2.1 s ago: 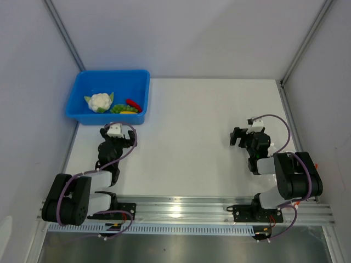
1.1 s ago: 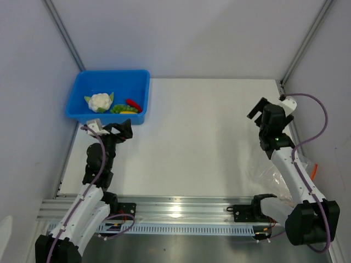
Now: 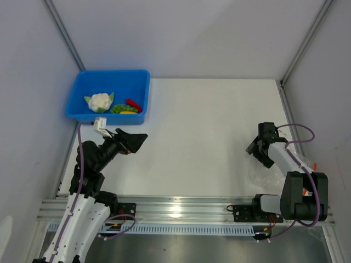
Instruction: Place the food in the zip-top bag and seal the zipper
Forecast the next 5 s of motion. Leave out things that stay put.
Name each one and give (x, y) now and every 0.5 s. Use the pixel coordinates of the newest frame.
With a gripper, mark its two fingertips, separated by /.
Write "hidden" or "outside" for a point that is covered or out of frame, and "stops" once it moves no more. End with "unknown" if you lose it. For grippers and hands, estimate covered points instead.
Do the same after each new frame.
clear zip-top bag with orange zipper: (281, 171) (255, 165) (230, 144) (222, 136) (221, 136) (221, 136) (218, 133) (213, 133) (208, 137) stops
robot's left gripper: (135, 134)/(146, 134) (133, 135)/(145, 134) (134, 137)/(146, 136) (147, 137)/(155, 132) (151, 137)/(158, 139) (165, 147)/(172, 153) (172, 151)/(180, 159) (179, 147)/(190, 154) (182, 145)/(194, 152) (183, 147)/(196, 155) (186, 149)/(200, 158)
robot's right gripper: (252, 154)/(264, 164) (240, 149)/(240, 149) (198, 98)/(210, 108) (236, 124)/(249, 136) (235, 145)/(245, 158) (233, 139)/(240, 149) (233, 140)/(234, 142) (212, 130)/(212, 130) (201, 139)/(201, 139) stops

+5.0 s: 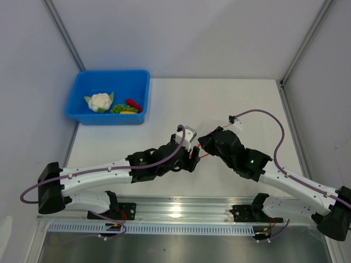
clear zip-top bag with orange zipper: (206, 138) (206, 138) (205, 138) (205, 138) (205, 138) (205, 140) (201, 132) (200, 128) (201, 128) (202, 129) (207, 129)
robot's left gripper: (186, 149)/(200, 158) (185, 150)/(197, 158) (184, 149)/(196, 156) (187, 146)/(198, 153) (189, 144)/(197, 149) (192, 145)/(192, 145) (189, 131)/(189, 131) (190, 127)/(190, 127) (193, 127)/(193, 127) (197, 125)/(197, 125) (183, 126)/(198, 126)
robot's right gripper: (199, 138)/(199, 138) (199, 138)/(199, 138) (198, 138)/(198, 138) (198, 138)/(198, 138) (197, 139)/(197, 139) (195, 137)/(205, 142) (194, 135)/(212, 139) (197, 128)/(213, 135) (210, 125)/(213, 127) (210, 126)/(210, 126) (214, 119)/(214, 119)

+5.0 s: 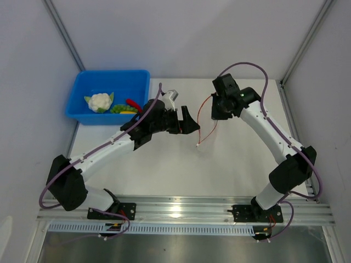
clear zip-top bag with orange zipper: (207, 129) (206, 134) (203, 139) (205, 144) (208, 146) (209, 147) (210, 149) (210, 149) (209, 148) (208, 147) (207, 143)
white toy cauliflower: (100, 102) (100, 102) (100, 102) (100, 102) (100, 102) (100, 103) (101, 103) (103, 103) (104, 103) (111, 98) (131, 99)
robot's left gripper: (184, 126)/(199, 126) (142, 114)/(162, 111) (122, 111)/(137, 100) (106, 98)/(114, 82) (103, 108)/(106, 92) (99, 112)/(100, 97) (102, 109)/(102, 97) (102, 102)/(102, 101) (104, 103)/(104, 103) (106, 95)/(106, 95) (126, 101)/(126, 100)
robot's right gripper: (214, 118)/(214, 118) (214, 128)/(214, 128) (211, 135)/(211, 135) (211, 141)/(211, 141) (213, 142)/(213, 142) (214, 143)/(214, 143) (214, 144)/(214, 144) (214, 144)/(214, 144) (213, 143)/(213, 143) stops

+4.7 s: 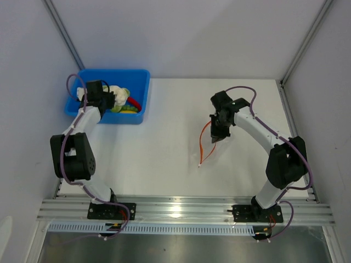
clear zip-top bag with orange zipper: (207, 146) (207, 141) (204, 138) (199, 139) (194, 141) (194, 141) (189, 142) (187, 145) (191, 146) stops
white toy cauliflower: (117, 97) (146, 101) (177, 110) (197, 124) (199, 130) (197, 133) (188, 135) (186, 141) (193, 150) (195, 154) (196, 153)
robot's left gripper: (115, 98)/(115, 97) (134, 99)/(134, 99) (172, 114)/(173, 114) (192, 126)/(192, 126) (195, 131)/(195, 131) (192, 135)/(192, 135) (183, 137)/(184, 137) (178, 139)/(183, 140) (159, 122)/(177, 127) (149, 118)/(168, 117) (127, 107)/(142, 97)
robot's right gripper: (213, 142)/(213, 142) (214, 139)/(214, 139) (210, 131)/(210, 131) (202, 134)/(202, 134) (199, 133)/(199, 133) (199, 133)/(199, 133) (198, 133)/(198, 133) (194, 137)/(194, 137) (196, 137)/(196, 137) (197, 139)/(197, 139) (197, 141)/(197, 141)

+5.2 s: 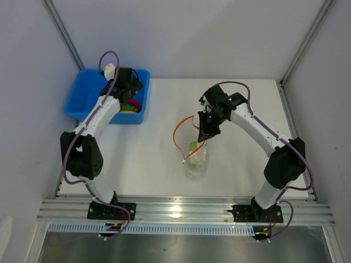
clear zip-top bag with orange zipper: (192, 148) (198, 147) (205, 151) (207, 151) (208, 151) (209, 151) (211, 151) (212, 152) (213, 151) (214, 148) (211, 143)
white toy cauliflower: (196, 153) (200, 152) (201, 154) (204, 155) (205, 155) (207, 154) (208, 153) (209, 152) (209, 151) (208, 150) (206, 147)
red chili pepper: (134, 103) (134, 103) (134, 103) (135, 103) (134, 104) (133, 106) (131, 110) (129, 113) (128, 109) (127, 101) (134, 98)
green toy grapes: (123, 108) (123, 108) (123, 108) (123, 108) (123, 109) (122, 111) (120, 114) (119, 116) stops
yellow toy food: (128, 112) (128, 112) (128, 112) (128, 112) (127, 113) (126, 115) (124, 118) (123, 121) stops
robot's left gripper: (123, 98)/(137, 86) (124, 99)/(134, 85) (127, 101)/(133, 86) (129, 107)/(133, 92) (130, 109)/(132, 97) (129, 111)/(131, 102) (128, 119)/(132, 109) (128, 117)/(129, 116) (128, 110)/(129, 108) (121, 98)/(122, 96) (134, 93)/(135, 91)
robot's right gripper: (199, 141)/(199, 141) (206, 140)/(206, 140) (211, 142)/(211, 142) (214, 141)/(214, 141) (216, 141)/(216, 141) (216, 142)/(216, 142) (219, 141)/(219, 141) (221, 141)/(221, 141) (221, 140)/(221, 140) (220, 135)/(220, 135) (215, 130)/(215, 130)

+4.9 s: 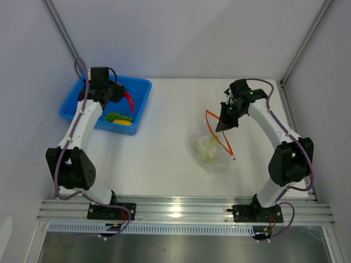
clear zip-top bag with orange zipper: (212, 144) (209, 140) (206, 140) (202, 140) (202, 141) (200, 141) (199, 141) (199, 141) (200, 141) (202, 142) (204, 144)
red chili pepper: (127, 96) (172, 107) (186, 120) (190, 132) (193, 139) (196, 135) (197, 132) (200, 139) (197, 149) (199, 152) (200, 153)
robot's left gripper: (125, 93)/(126, 91) (175, 104)/(176, 103) (194, 121)/(195, 119) (197, 126)/(198, 123) (197, 136)/(198, 133) (200, 131)/(201, 129) (200, 129)/(201, 126) (196, 135)/(204, 118) (182, 137)/(195, 123) (150, 141)/(166, 131) (122, 138)/(137, 125)
robot's right gripper: (217, 131)/(217, 131) (213, 125)/(213, 125) (217, 127)/(217, 127) (211, 122)/(211, 122) (207, 128)/(207, 128) (206, 129)/(206, 129) (206, 129)/(206, 129) (207, 129)/(207, 129) (206, 130)/(206, 130) (207, 136)/(207, 136) (212, 137)/(212, 137)

